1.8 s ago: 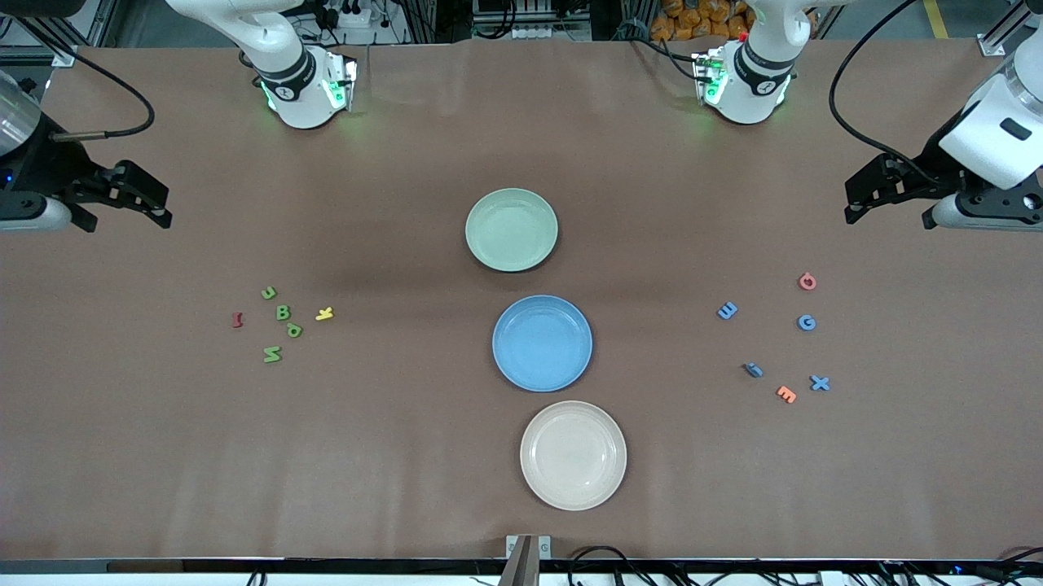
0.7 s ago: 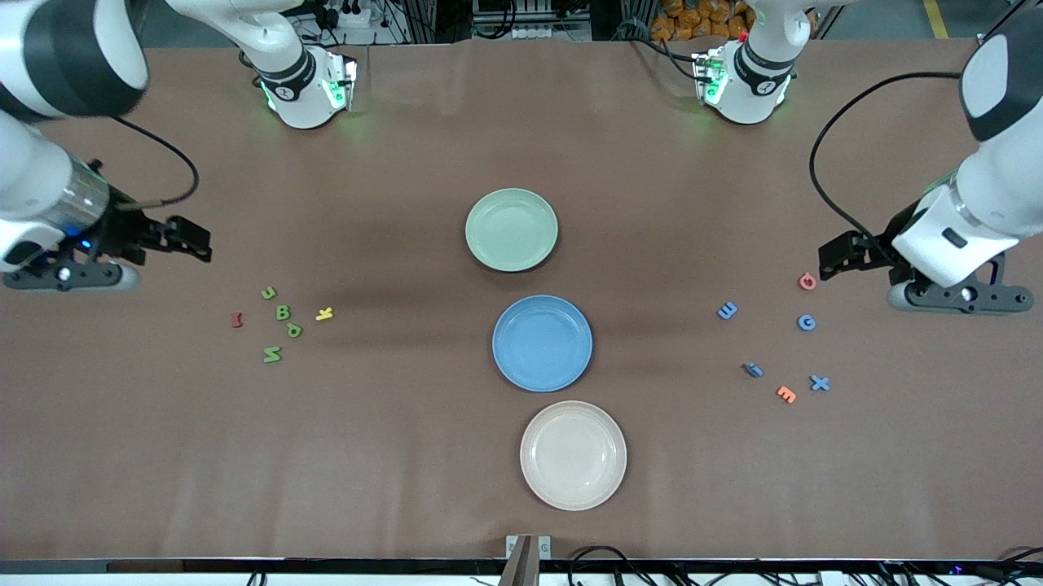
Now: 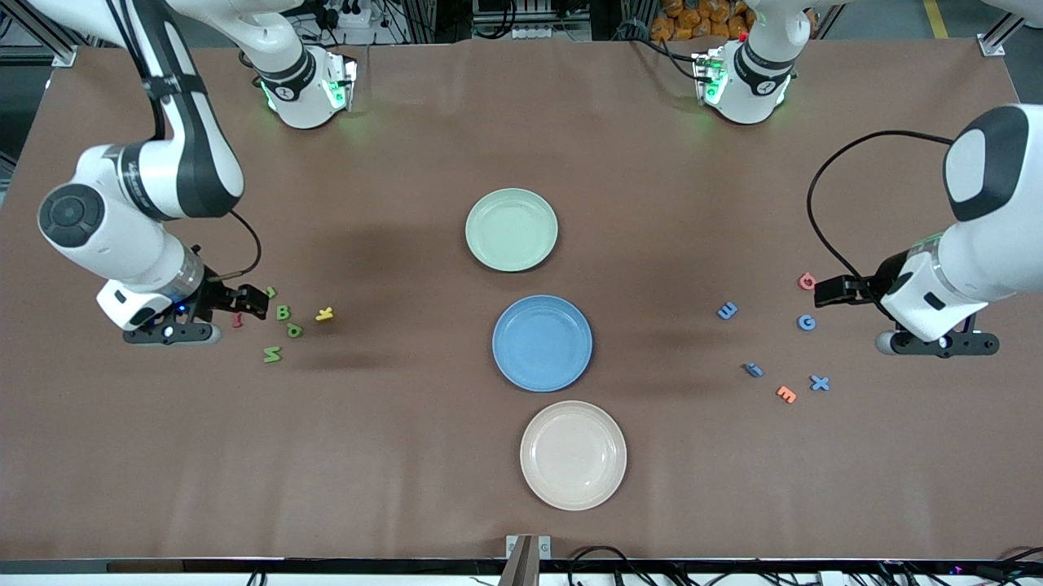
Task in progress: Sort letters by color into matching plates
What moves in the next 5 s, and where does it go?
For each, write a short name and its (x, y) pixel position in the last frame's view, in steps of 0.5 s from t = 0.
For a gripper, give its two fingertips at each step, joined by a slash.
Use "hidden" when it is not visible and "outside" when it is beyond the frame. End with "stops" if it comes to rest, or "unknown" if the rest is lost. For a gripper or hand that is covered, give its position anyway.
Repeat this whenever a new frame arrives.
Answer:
blue letter X: (820, 383) (820, 383) (820, 383) (820, 383) (820, 383) (820, 383) (820, 383) (820, 383) hidden (821, 390) (804, 398)
robot's left gripper: (819, 302)/(876, 302) (812, 314)/(868, 316) (825, 320)/(876, 326) (817, 346)/(866, 352) (811, 369)/(859, 373) (802, 377)/(848, 381) (800, 377)/(845, 383) (801, 379)/(844, 385) (815, 384)/(832, 386) (818, 391)/(835, 393) (800, 402)/(818, 402)
robot's right gripper: (212, 317)/(261, 315) (214, 347)/(261, 341) (233, 353)/(272, 346) (244, 352)/(276, 346) (250, 360)/(280, 355) (255, 361)/(282, 356) (262, 363)/(277, 359) (250, 362)/(266, 358) (250, 354)/(266, 350) (258, 345)/(275, 341) (311, 335)/(328, 332)

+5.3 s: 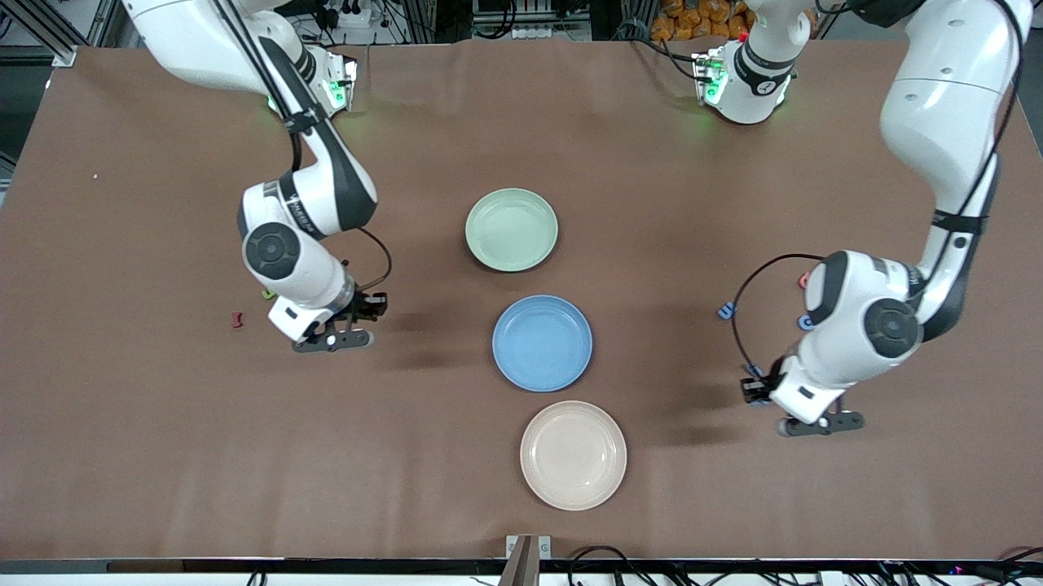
blue letter X: (759, 397) hidden (580, 342) (575, 343) (569, 345) stops
robot's left gripper: (748, 399)/(765, 397) (663, 377)/(679, 374) (594, 349)/(610, 345) (563, 340)/(579, 337) (558, 346)/(593, 338) (596, 365)/(639, 357) (636, 356)/(680, 356) (689, 367)/(731, 356) (725, 377)/(760, 353) (745, 376)/(777, 349) (738, 379)/(769, 352)
robot's right gripper: (357, 318)/(374, 316) (413, 283)/(429, 281) (456, 253)/(471, 251) (486, 231)/(500, 230) (486, 226)/(506, 227) (470, 226)/(510, 231) (428, 232)/(471, 244) (362, 257)/(406, 274) (307, 281)/(354, 287) (273, 302)/(320, 306) (244, 314)/(287, 325)

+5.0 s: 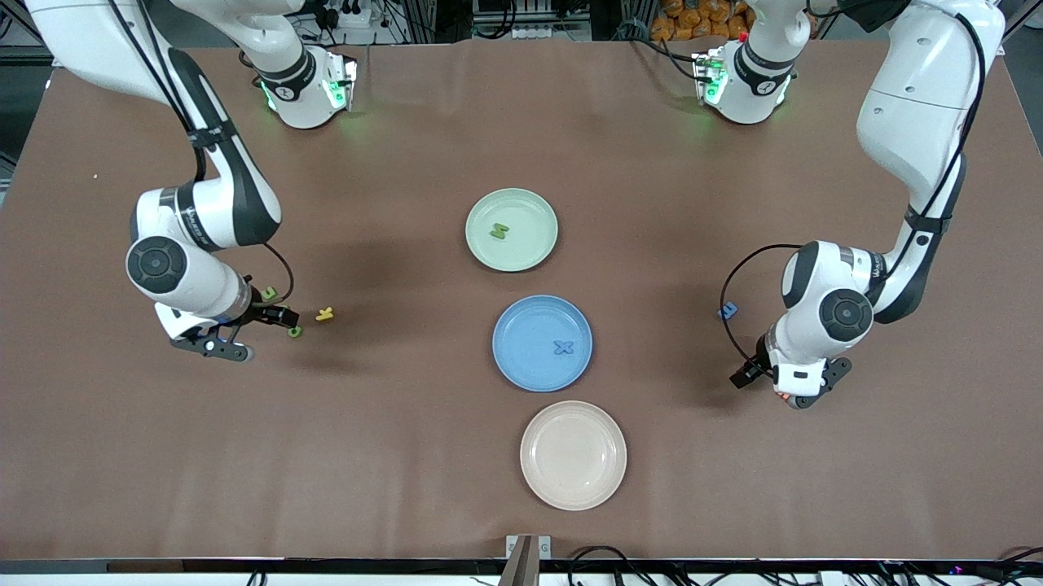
blue lowercase letter g: hidden hidden hidden (753, 370) hidden hidden hidden (533, 366) stops
robot's left gripper: (739, 378)/(769, 352) (740, 378)/(766, 355) (752, 369)/(756, 366) (747, 377)/(750, 374) (689, 369)/(692, 367) (596, 338)/(601, 337) (544, 333)/(558, 329) (547, 346)/(590, 343) (586, 348)/(630, 355) (646, 338)/(688, 358) (688, 304)/(722, 333)
robot's right gripper: (244, 313)/(288, 323) (268, 329)/(302, 345) (262, 334)/(287, 349) (275, 333)/(296, 348) (277, 327)/(299, 340) (279, 328)/(300, 339) (280, 326)/(301, 337) (283, 324)/(303, 334) stops

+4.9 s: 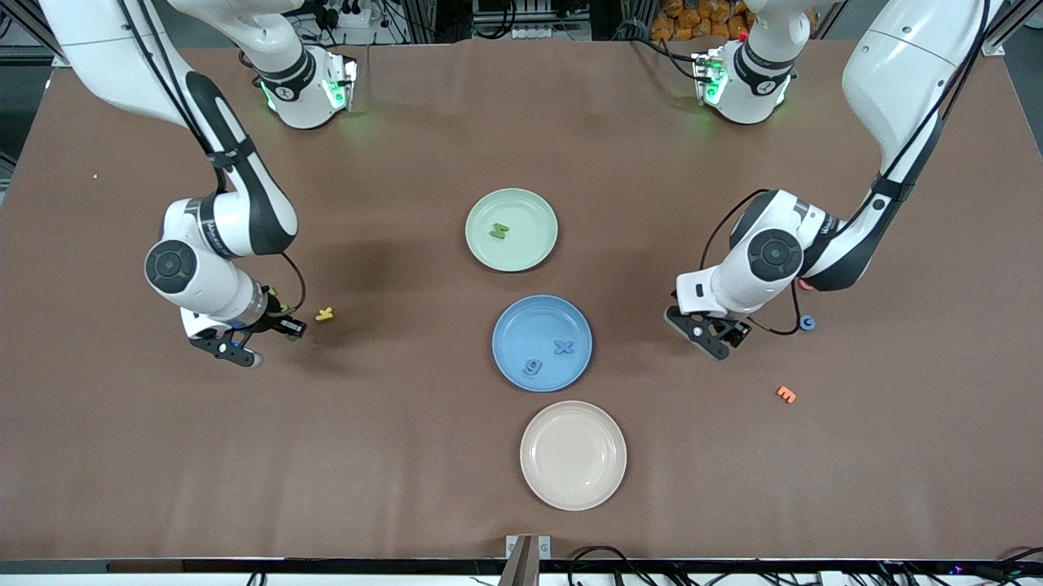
green letter J: (292, 329) (310, 318) (358, 297) (421, 262) (474, 233) hidden hidden hidden (494, 243) stops
robot's left gripper: (680, 310)/(716, 338) (708, 296)/(739, 327) (708, 292)/(737, 323) (713, 295)/(743, 326) (713, 296)/(742, 327) (716, 305)/(736, 321) (719, 309)/(729, 316) (698, 316)/(709, 322) (667, 326)/(679, 330) (643, 328)/(656, 331) (597, 329)/(610, 330)
robot's right gripper: (285, 327)/(300, 333) (299, 315)/(314, 320) (354, 293)/(369, 298) (416, 260)/(431, 266) (463, 223)/(479, 228) (486, 217)/(500, 222) (490, 226)/(504, 231) (480, 223)/(512, 235) (448, 229)/(487, 244) (382, 252)/(424, 263) (295, 275)/(338, 281)

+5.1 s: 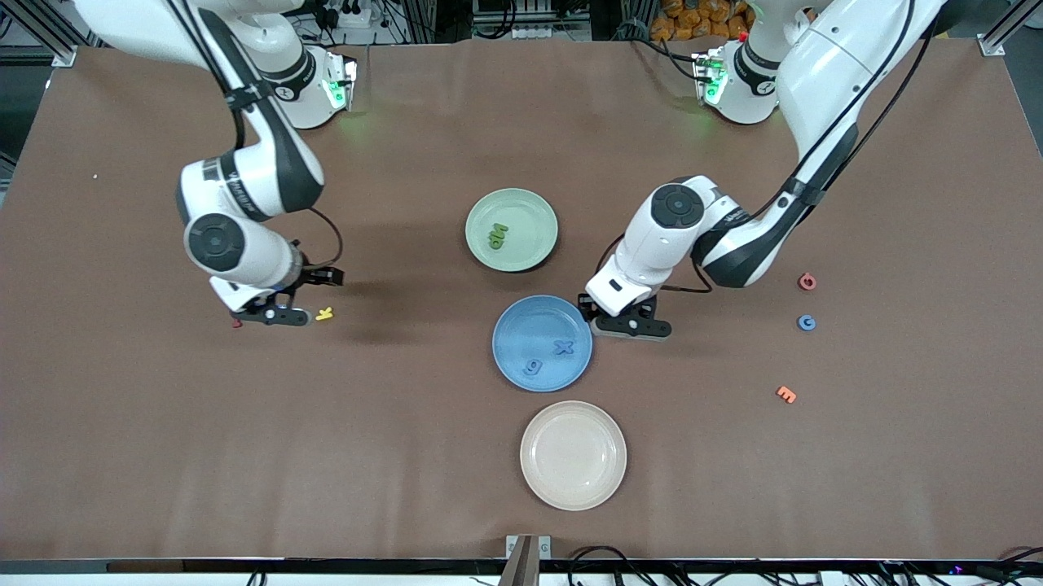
robot's left gripper: (592, 329)/(605, 330) (556, 329)/(569, 330) (550, 338)/(566, 339) (555, 349)/(598, 347) (602, 360)/(645, 356) (671, 357)/(714, 349) (734, 334)/(778, 334) (783, 321)/(828, 325) stops
robot's right gripper: (287, 276)/(330, 280) (249, 292)/(290, 291) (255, 302)/(296, 298) (251, 308)/(290, 302) (251, 313)/(289, 307) (257, 313)/(289, 308) (261, 313)/(290, 308) (271, 313)/(283, 311) (269, 313)/(281, 311) (307, 299)/(318, 298) (346, 290)/(358, 290)

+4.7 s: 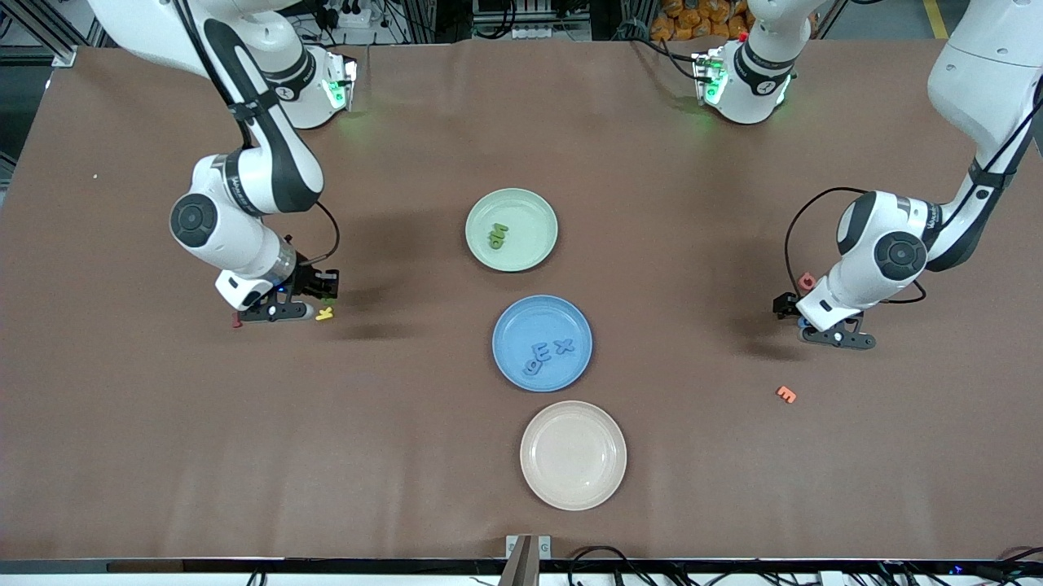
green letter B: hidden (402, 269) (440, 250) (481, 228) (493, 226) (496, 234) stops
round blue letter G: (805, 322) (805, 322) (805, 322) (805, 323) (795, 330) (742, 342) (677, 348) (614, 345) (561, 332) (542, 322) (546, 327)
robot's left gripper: (782, 316)/(825, 321) (788, 317)/(830, 325) (787, 317)/(829, 325) (798, 322)/(815, 326) (792, 326)/(808, 329) (740, 343)/(757, 345) (666, 345)/(683, 345) (601, 345)/(617, 343) (555, 329)/(572, 327) (537, 324)/(570, 321) (590, 352)/(633, 342)
robot's right gripper: (322, 295)/(334, 294) (369, 282)/(380, 283) (438, 249)/(450, 251) (484, 220)/(495, 222) (492, 219)/(503, 221) (492, 223)/(505, 225) (469, 232)/(501, 241) (391, 247)/(428, 263) (289, 271)/(322, 291) (263, 283)/(293, 304) (259, 286)/(286, 307)

